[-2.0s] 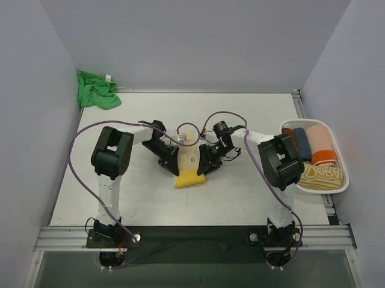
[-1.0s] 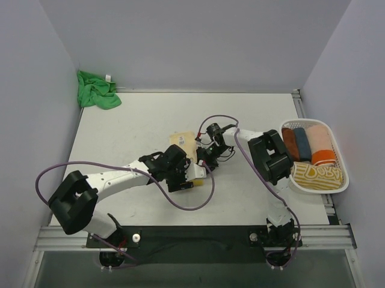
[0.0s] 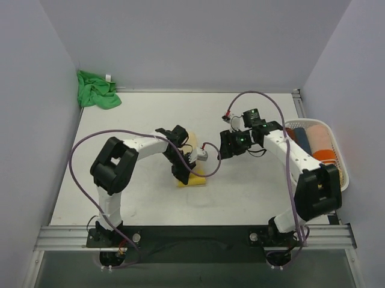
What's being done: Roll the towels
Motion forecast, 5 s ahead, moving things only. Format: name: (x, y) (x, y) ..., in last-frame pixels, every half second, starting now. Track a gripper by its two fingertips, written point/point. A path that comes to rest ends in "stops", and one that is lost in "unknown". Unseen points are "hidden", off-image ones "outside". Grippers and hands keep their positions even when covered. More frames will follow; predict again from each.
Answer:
yellow and cream towel: (189, 161) (188, 167) (183, 169) (180, 169) (177, 169) (175, 169) (176, 168) stops
robot's left gripper: (187, 183)/(187, 184) (185, 190)/(185, 190) (178, 192)/(179, 192) (176, 191)/(176, 191) (169, 185)/(171, 183) (134, 151)/(139, 152) (157, 166)/(159, 179) (171, 174)/(168, 186) (170, 179)/(169, 182) (174, 181)/(174, 184) (174, 183)/(174, 183)
robot's right gripper: (218, 159)/(225, 156) (209, 179)/(216, 167) (192, 196)/(192, 182) (185, 193)/(185, 185) (182, 188)/(182, 186) (179, 188)/(179, 187) (177, 185)/(178, 185) (177, 182)/(178, 183) (178, 181)/(179, 182) (199, 159)/(203, 158) (212, 163)/(216, 158)

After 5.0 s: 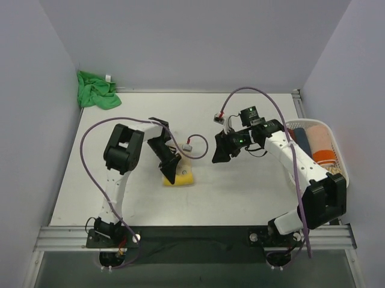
yellow and cream towel: (179, 167) (177, 169) (177, 169) (176, 170) (177, 171) (179, 171) (180, 172) (181, 173) (179, 175) (177, 177) (176, 177)
robot's left gripper: (174, 183)/(174, 183) (173, 185)/(173, 185) (173, 185)/(173, 185) (162, 177)/(164, 177) (128, 152)/(131, 155) (161, 172)/(161, 186) (174, 176)/(172, 189) (176, 185)/(175, 187) (175, 190)/(175, 192) (172, 187)/(173, 188) (173, 187)/(173, 187)
robot's right gripper: (212, 161)/(217, 156) (189, 188)/(191, 171) (183, 188)/(182, 178) (178, 184)/(178, 181) (182, 187)/(183, 185) (182, 187)/(183, 187) (182, 187)/(183, 187) (184, 183)/(187, 182) (211, 149)/(219, 145) (209, 174)/(215, 162) (184, 194)/(184, 177)

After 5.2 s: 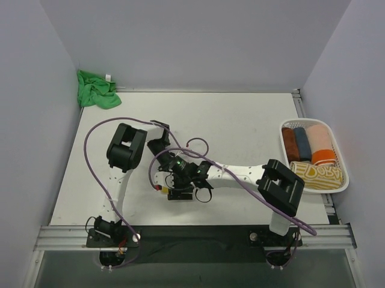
robot's left gripper: (172, 187)/(173, 187) (171, 184)/(172, 185) (141, 154)/(144, 158) (156, 181)/(157, 195) (173, 180)/(172, 194) (174, 185)/(174, 189) (175, 187)/(174, 191) (173, 184)/(173, 186) (171, 182)/(172, 182) stops
robot's right gripper: (181, 195)/(180, 179) (180, 187)/(179, 183) (179, 188)/(179, 185) (176, 188)/(177, 187) (176, 189)/(178, 189) (178, 190)/(180, 190) (185, 173)/(192, 173) (201, 156)/(206, 155) (195, 174)/(200, 166) (182, 183)/(182, 168) (178, 184)/(177, 175)

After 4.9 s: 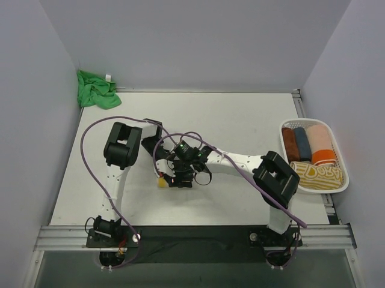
yellow and cream towel: (173, 179) (171, 178) (175, 181) (178, 183) (179, 184) (180, 182) (181, 180) (179, 183) (177, 185) (179, 182) (188, 170)
robot's left gripper: (170, 183)/(171, 183) (168, 180)/(169, 180) (130, 151)/(133, 154) (154, 169)/(154, 183) (178, 173)/(176, 186) (179, 180)/(179, 185) (179, 178)/(179, 181) (176, 183)/(177, 184) (175, 185)/(175, 185) (173, 184)/(174, 184) (157, 150)/(161, 154)
robot's right gripper: (179, 186)/(177, 174) (177, 181)/(176, 177) (180, 184)/(180, 182) (184, 184)/(184, 183) (184, 183)/(184, 183) (187, 178)/(191, 176) (209, 162)/(213, 158) (190, 190)/(193, 176) (181, 193)/(183, 177) (181, 189)/(181, 184) (189, 193)/(189, 187)

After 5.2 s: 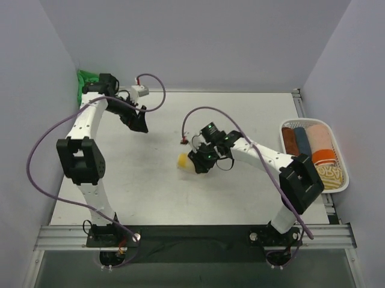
yellow and cream towel: (192, 164) (259, 135) (300, 132) (306, 147) stops
green towel: (96, 92) (96, 92) (96, 92) (96, 92) hidden (96, 92) (96, 92) (96, 92) (112, 101) (147, 122) (179, 149)
robot's left gripper: (140, 122)/(148, 131) (109, 77)/(131, 85) (113, 93)/(133, 99) (116, 106)/(135, 111) (117, 109)/(135, 114) (106, 89)/(124, 95) (104, 90)/(116, 103) (99, 91)/(107, 105) (105, 100)/(105, 100) (175, 139)/(175, 139) (166, 136)/(174, 144)
robot's right gripper: (197, 172)/(200, 167) (261, 125)/(267, 124) (305, 140)/(312, 141) (304, 154)/(310, 155) (300, 154)/(318, 155) (298, 136)/(323, 135) (282, 138)/(307, 129) (288, 140)/(313, 130) (287, 140)/(311, 129) (268, 145)/(288, 136) (251, 157)/(263, 153)

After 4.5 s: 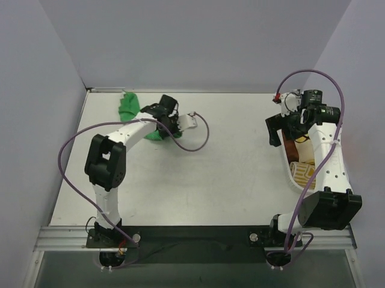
green towel: (144, 120) (177, 146) (203, 168) (203, 168) (203, 168) (202, 166) (197, 153) (192, 142) (187, 148) stops
robot's left gripper: (169, 135)/(169, 135) (170, 137)/(177, 146) (160, 133)/(168, 136) (170, 126)/(178, 130) (180, 116)/(189, 121) (186, 122)/(188, 122) (155, 105)/(155, 105) (138, 135)/(138, 135) (134, 143)/(134, 143) stops
robot's right gripper: (270, 143)/(291, 134) (251, 155)/(264, 151) (234, 171)/(242, 167) (221, 182)/(229, 179) (225, 180)/(226, 179) (227, 180)/(228, 179) (243, 152)/(245, 151) (241, 160)/(243, 159) (235, 175)/(240, 172) (229, 182)/(235, 181) (230, 175)/(231, 175)

